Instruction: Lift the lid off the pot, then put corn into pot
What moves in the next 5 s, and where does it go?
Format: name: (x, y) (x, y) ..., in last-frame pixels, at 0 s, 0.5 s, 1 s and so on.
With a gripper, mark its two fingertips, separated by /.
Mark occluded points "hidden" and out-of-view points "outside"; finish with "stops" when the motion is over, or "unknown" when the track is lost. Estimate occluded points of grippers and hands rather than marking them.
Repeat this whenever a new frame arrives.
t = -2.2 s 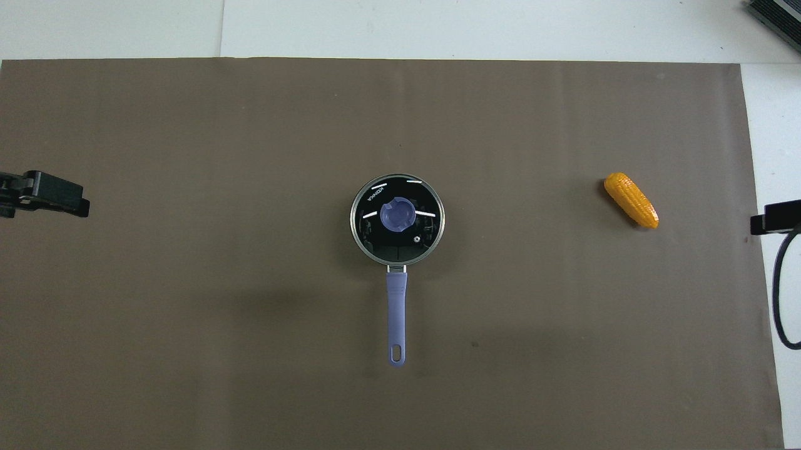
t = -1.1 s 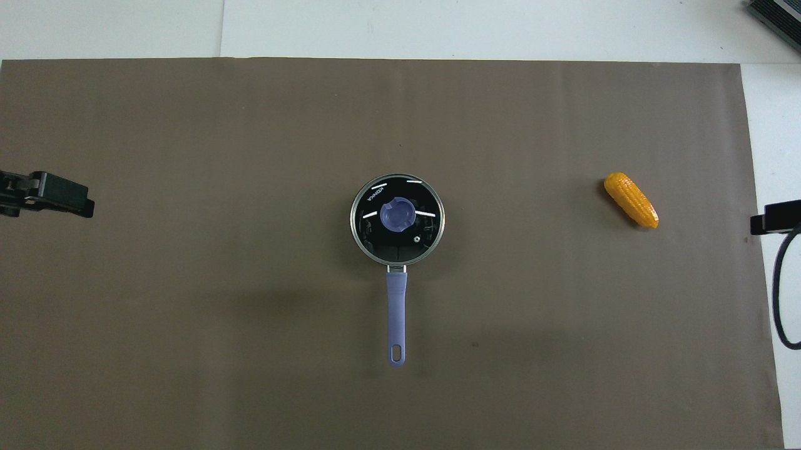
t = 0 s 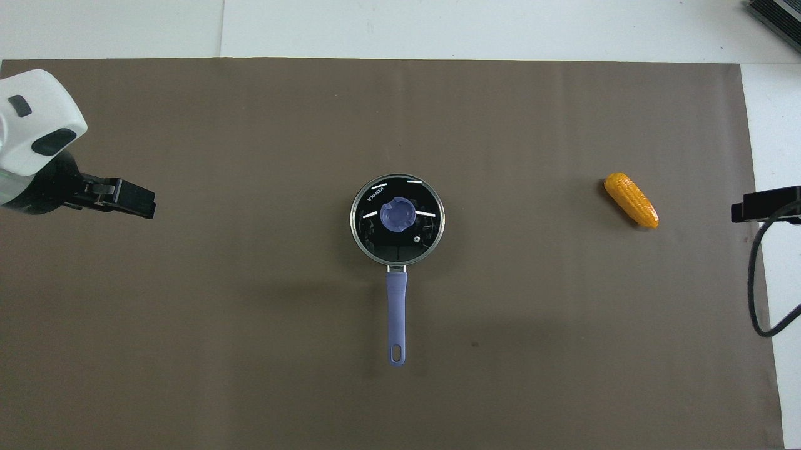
glass lid with blue knob: (397, 219) (397, 219) (397, 219) (397, 219) (397, 219) (397, 219) (397, 219) (397, 219) (397, 219) (391, 214) (342, 198)
yellow corn cob: (631, 200) (631, 200) (631, 200) (631, 200) (631, 200) (631, 200) (634, 193) (638, 177) (637, 176) (638, 181) (632, 179)
robot's left gripper: (149, 209)/(84, 202) (215, 210)/(152, 203) (308, 210)/(249, 207) (370, 215)/(316, 217) (397, 224)/(346, 224) (421, 215)/(372, 216) (421, 209)/(374, 210) (419, 209)/(371, 209) (416, 213)/(380, 213) (413, 211)/(380, 211) (367, 190)/(331, 191)
robot's right gripper: outside/(738, 213) (742, 167)/(680, 169) (684, 149)/(637, 163) (669, 173)/(629, 193) (652, 182)/(618, 204) (647, 187)/(615, 208) (636, 192)/(622, 200) (645, 168)/(629, 175) (640, 175)/(624, 182) (640, 176)/(624, 183) (652, 173)/(634, 179)

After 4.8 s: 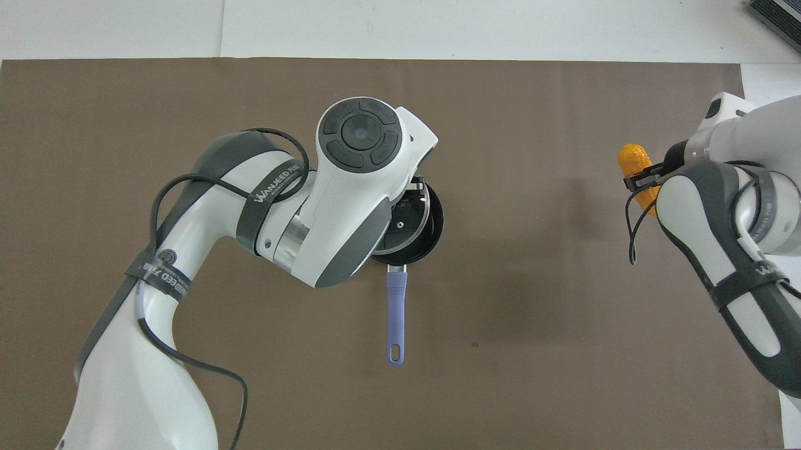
glass lid with blue knob: (382, 207) (289, 185) (201, 192) (165, 210) (133, 216) (146, 240) stops
yellow corn cob: (642, 181) (619, 175) (538, 191) (463, 199) (412, 207) (399, 216) (397, 223) stops
robot's left gripper: (395, 197)/(359, 199) (302, 177)/(264, 176) (198, 189)/(161, 182) (161, 213)/(127, 202) (136, 225)/(106, 213) (154, 241)/(126, 230) (157, 236)/(116, 219) (146, 216)/(102, 200) (124, 189)/(71, 180) (126, 184)/(66, 185) (87, 198)/(19, 202)
robot's right gripper: (645, 175)/(628, 182) (625, 172)/(605, 175) (527, 193)/(506, 193) (447, 200)/(427, 199) (417, 213)/(398, 213) (410, 212)/(392, 213) (403, 223)/(385, 224) (405, 224)/(388, 226) (417, 217)/(382, 220) (449, 179)/(398, 179) (576, 166)/(514, 165)

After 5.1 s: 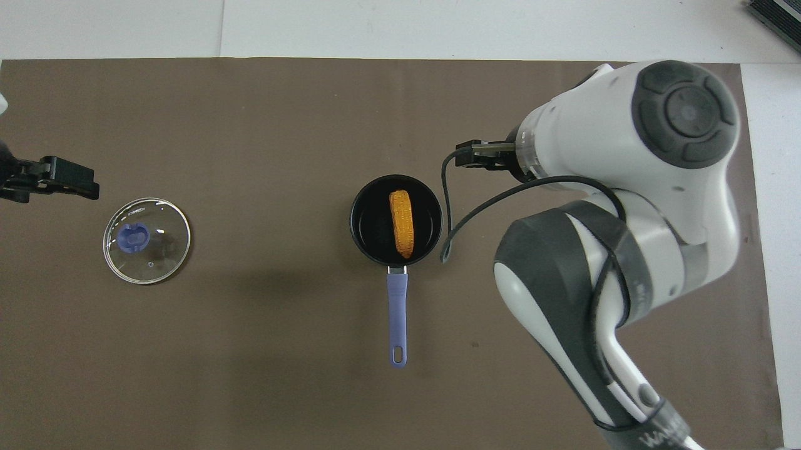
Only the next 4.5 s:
robot's right gripper: (618, 174)/(553, 175) (720, 211)/(650, 213) (760, 231)/(691, 229) (773, 225)/(702, 223) outside/(730, 225) outside/(735, 223) stops

